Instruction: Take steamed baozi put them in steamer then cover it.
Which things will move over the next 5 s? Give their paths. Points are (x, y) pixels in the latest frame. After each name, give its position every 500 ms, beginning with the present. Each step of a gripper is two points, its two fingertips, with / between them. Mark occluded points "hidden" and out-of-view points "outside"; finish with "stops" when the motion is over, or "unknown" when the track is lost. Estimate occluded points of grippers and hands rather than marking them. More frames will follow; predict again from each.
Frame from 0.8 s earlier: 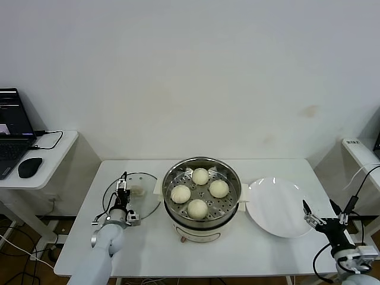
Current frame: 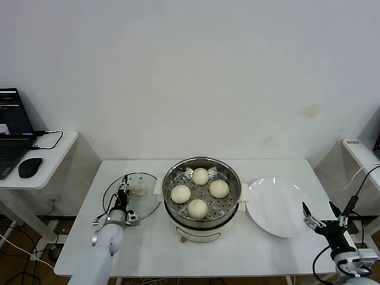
glass lid with white handle: (132, 197) (129, 198) (121, 200) (106, 198) (109, 185) (146, 179) (181, 178) (202, 185) (202, 189) stops
robot's left gripper: (125, 175)/(128, 184) (125, 180)/(125, 182) (118, 182)/(118, 183) (97, 180)/(98, 182) (95, 162)/(96, 163) (135, 155)/(136, 157) (174, 154)/(174, 156) (195, 160)/(196, 161) (198, 164)/(199, 166) stops

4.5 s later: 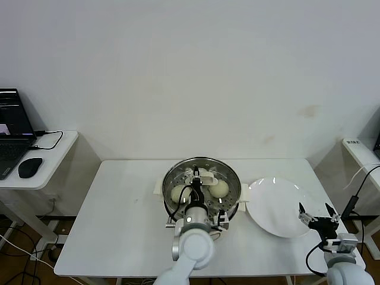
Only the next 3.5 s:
robot's left gripper: (196, 167)/(196, 168) (197, 166)/(197, 167) (197, 166)/(198, 169) (197, 163)/(200, 177) (189, 161)/(197, 180) (152, 164)/(170, 181) (119, 202)/(144, 211) (106, 221)/(133, 226)
robot's right gripper: (325, 204)/(300, 202) (325, 205)/(300, 203) (326, 205)/(301, 203) (326, 205)/(301, 203) (327, 206)/(302, 205) (313, 204)/(289, 205) (300, 209)/(276, 212) (296, 213)/(272, 217)

